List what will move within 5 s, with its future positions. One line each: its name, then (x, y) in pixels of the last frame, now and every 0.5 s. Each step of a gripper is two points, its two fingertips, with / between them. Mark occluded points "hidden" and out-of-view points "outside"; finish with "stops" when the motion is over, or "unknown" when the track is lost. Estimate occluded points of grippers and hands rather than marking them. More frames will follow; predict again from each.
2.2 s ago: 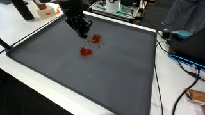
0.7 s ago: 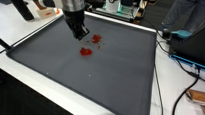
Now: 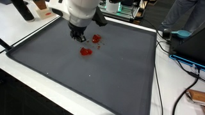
gripper: (74, 36)/(75, 38) (72, 38)/(73, 40) (73, 41)/(74, 43) (74, 44)/(75, 46) (75, 45)/(76, 47) (74, 45)/(75, 47) (71, 44)/(71, 46) (68, 43)/(69, 45) (66, 44)/(68, 45) (64, 44)/(66, 46) (65, 42)/(67, 43)

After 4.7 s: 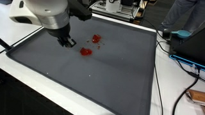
small wooden stick: (68, 48) (71, 44) (75, 39) (79, 34) (82, 32) (83, 32) (83, 33) (85, 38) (86, 42) (85, 47) (85, 50)
gripper: (64, 44)/(66, 45) (67, 40)/(69, 41) (72, 34)/(74, 35) (76, 29)/(78, 29) (79, 27)/(81, 28) (79, 27)/(81, 28) (80, 28)/(82, 28) (83, 33)/(85, 33) (83, 38)/(86, 38) (82, 43)/(84, 43) (82, 47)/(84, 47)

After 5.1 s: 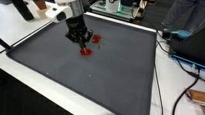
small wooden stick: (85, 50) (86, 51) (86, 51) (84, 48) (82, 42) (82, 34) (83, 32) (84, 31) (87, 32) (94, 37) (97, 41)
gripper: (82, 47)/(84, 47) (83, 48)/(85, 48) (83, 48)/(85, 48) (81, 46)/(83, 46) (78, 38)/(81, 38) (79, 29)/(81, 29) (80, 26)/(82, 26) (80, 26)/(83, 26) (82, 27)/(85, 27) (90, 34)/(92, 32) (93, 39)/(94, 38)

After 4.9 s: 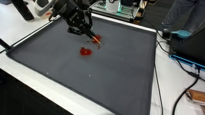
small wooden stick: (97, 40) (98, 46) (99, 50) (99, 53) (99, 54) (99, 55) (97, 55) (92, 52) (86, 49) (81, 46) (80, 45)
gripper: (92, 38)/(94, 36) (94, 43)/(95, 42) (94, 48)/(96, 47) (95, 51)/(96, 50) (95, 52)/(96, 51) (95, 52)/(96, 52) (92, 52)/(94, 51) (87, 49)/(89, 48) (79, 45)/(81, 44) (76, 43)/(79, 42) (75, 41)/(77, 41)

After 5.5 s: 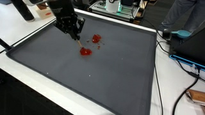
small wooden stick: (80, 44) (75, 43) (70, 43) (65, 43) hidden hidden hidden hidden hidden hidden hidden
gripper: (76, 39)/(78, 39) (76, 39)/(78, 39) (68, 40)/(71, 40) (64, 39)/(66, 40) (64, 40)/(65, 41) (65, 44)/(67, 45) (67, 47)/(68, 48) (68, 48)/(70, 49) stops

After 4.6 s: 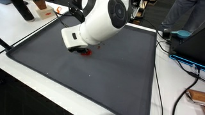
small wooden stick: hidden hidden hidden (72, 42) (76, 38) (79, 37) (85, 35) (92, 34) (96, 36) (96, 37) (95, 38)
gripper: (69, 49)/(71, 50) (68, 47)/(70, 48) (67, 43)/(69, 44) (69, 38)/(71, 38) (73, 34)/(75, 34) (75, 33)/(77, 33) (83, 32)/(85, 31) (90, 32)/(92, 31) (93, 34)/(94, 34) (93, 35)/(95, 35) (93, 36)/(95, 35)

